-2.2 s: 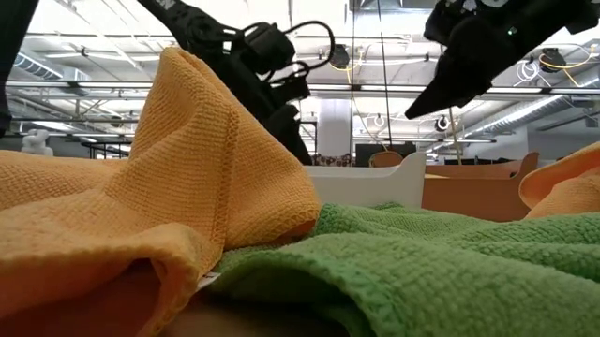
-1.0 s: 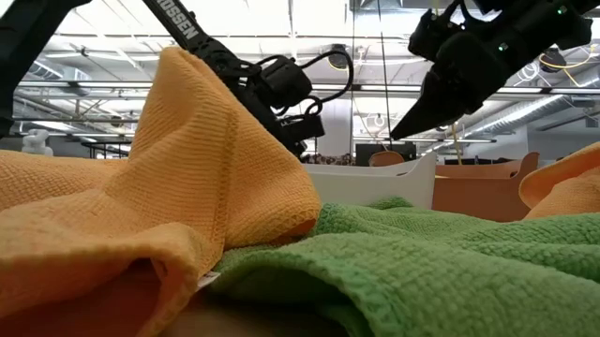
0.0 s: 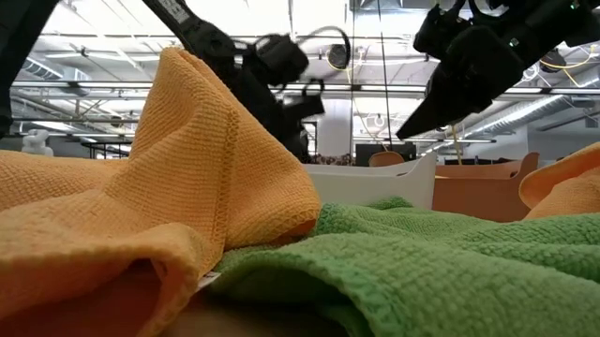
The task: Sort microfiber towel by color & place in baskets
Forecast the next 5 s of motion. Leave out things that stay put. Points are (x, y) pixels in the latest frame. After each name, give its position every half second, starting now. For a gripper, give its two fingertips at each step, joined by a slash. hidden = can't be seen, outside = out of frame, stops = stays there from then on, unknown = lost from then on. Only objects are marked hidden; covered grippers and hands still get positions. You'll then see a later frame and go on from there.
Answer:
green microfiber towel: hidden (330, 146) (317, 111) (313, 85) (312, 85) (316, 75) (309, 67) (303, 59) (313, 37) (291, 16) (287, 13)
white plastic basket: (352, 198) (352, 198) (341, 198) (328, 198) stops
robot's left gripper: (316, 169)/(316, 170) (307, 94)/(308, 95) (294, 46)/(295, 46) (294, 20)/(294, 20) (295, 17)/(295, 17) outside outside outside (224, 39)/(221, 34) (228, 56)/(221, 53) outside
robot's right gripper: (397, 137)/(396, 137) (424, 169)/(424, 169) (407, 197)/(407, 197) (420, 190)/(419, 190) (374, 4)/(374, 8) outside/(345, 1) (289, 33)/(319, 39) (295, 25)/(296, 25) outside outside outside

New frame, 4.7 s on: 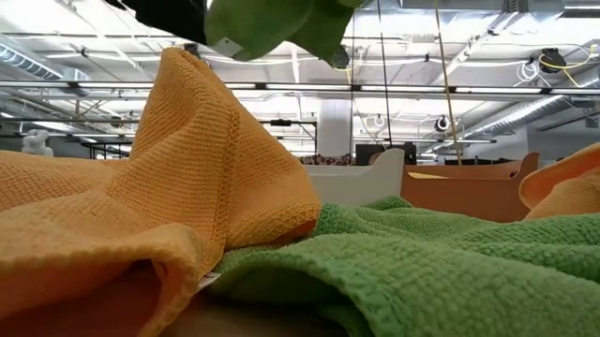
green microfiber towel: (284, 9) (288, 15) (283, 7) (279, 15) (281, 20) (295, 43) (309, 65) (317, 95) (324, 127) (318, 139) (311, 151)
robot's left gripper: (235, 47)/(226, 44) outside outside outside outside outside (195, 41)/(192, 38) stops
robot's right gripper: outside outside outside outside/(292, 0) outside (287, 13)/(288, 14) (308, 37)/(308, 38) (312, 85)/(312, 86) (311, 135)/(311, 135) (309, 152)/(315, 156) (345, 143)/(349, 156)

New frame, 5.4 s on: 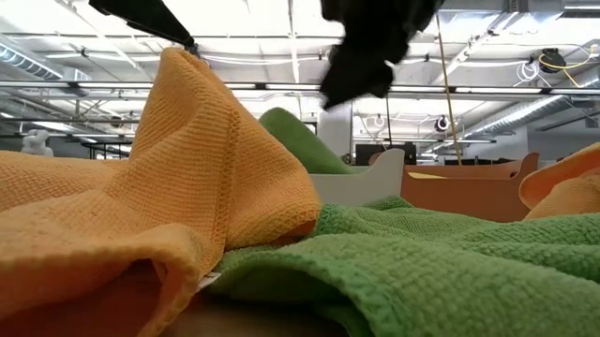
green microfiber towel: (305, 160) (310, 183) hidden (306, 162) hidden hidden hidden hidden hidden hidden hidden
robot's left gripper: (192, 41)/(188, 36) (193, 40)/(188, 36) (192, 40)/(187, 35) (193, 40)/(188, 34) (194, 38)/(189, 32) (193, 39)/(187, 32) (194, 38)/(188, 32) (194, 38)/(188, 32) (203, 46)/(195, 45) (217, 44)/(206, 43) (217, 45)/(205, 44)
robot's right gripper: (321, 91)/(324, 108) (277, 177)/(277, 177) (279, 171)/(279, 171) (286, 126)/(286, 127) (284, 190)/(287, 191) (288, 130)/(303, 137) (286, 202)/(293, 200) (291, 134)/(299, 137) (363, 133)/(367, 135) (382, 159)/(382, 159) (385, 159)/(385, 159)

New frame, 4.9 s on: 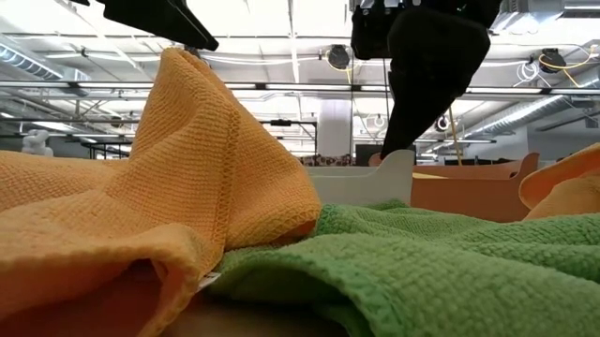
robot's left gripper: (217, 45)/(205, 44) (217, 45)/(205, 44) (217, 44)/(206, 43) (220, 52)/(209, 51) (225, 77)/(213, 78) (232, 92)/(225, 96) (222, 134)/(214, 142) (220, 166)/(214, 171) (222, 166)/(214, 169) (226, 161)/(217, 164) (206, 166)/(195, 168)
robot's right gripper: (386, 160)/(386, 160) (391, 145)/(391, 145) (430, 145)/(430, 145) (423, 169)/(423, 169) (413, 165)/(413, 165) (407, 162)/(407, 162) (408, 162)/(408, 162) (408, 162)/(408, 162) (408, 161)/(408, 161) (407, 161)/(407, 161) (417, 149)/(417, 149)

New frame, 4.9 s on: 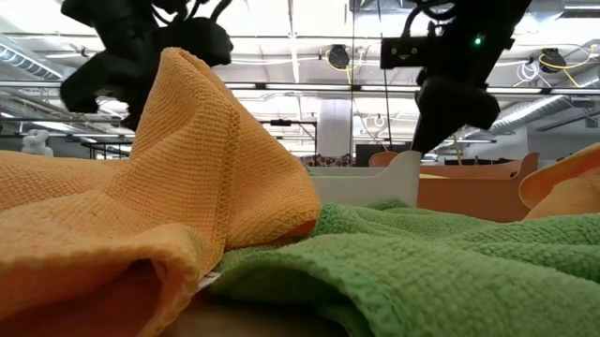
green microfiber towel: (427, 267) (427, 267) (427, 267) (421, 240) (406, 174) (391, 107) (371, 60) (342, 41) (322, 32) (321, 40) (319, 47)
orange microfiber towel: (150, 204) (150, 204) (150, 204) (152, 207) (159, 213) (165, 219) (170, 224) (172, 225) stops
robot's left gripper: (213, 165)/(202, 168) (204, 137)/(192, 138) (217, 116)/(206, 116) (217, 117)/(206, 116) (217, 117)/(206, 116) (219, 110)/(207, 108) (217, 48)/(202, 42) outside outside outside (288, 13)/(292, 27)
robot's right gripper: (412, 158)/(412, 158) (454, 109)/(454, 109) (476, 149)/(475, 158) (444, 258)/(452, 249) (447, 254)/(447, 253) (431, 92)/(431, 93) outside outside outside outside outside

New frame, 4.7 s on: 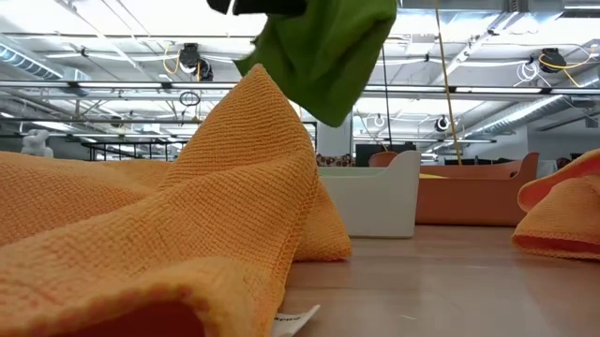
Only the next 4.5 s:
green microfiber towel: (322, 45) (318, 49) (311, 72) (305, 88) (305, 94) (320, 86) (327, 101) (338, 128) (345, 156) (349, 170)
robot's left gripper: outside/(301, 4) (287, 31)/(288, 36) (284, 47)/(283, 48) (289, 73)/(288, 73) (290, 69)/(290, 70) (290, 66)/(288, 66) (286, 70)/(283, 70) (274, 102)/(265, 103) (260, 117)/(250, 118) (265, 100)/(251, 97)
robot's right gripper: outside outside (366, 12)/(371, 27) outside (296, 23)/(323, 44) (327, 38)/(330, 42) (338, 65)/(338, 65) (338, 90)/(338, 90) (333, 137)/(333, 137) (331, 176)/(334, 175)

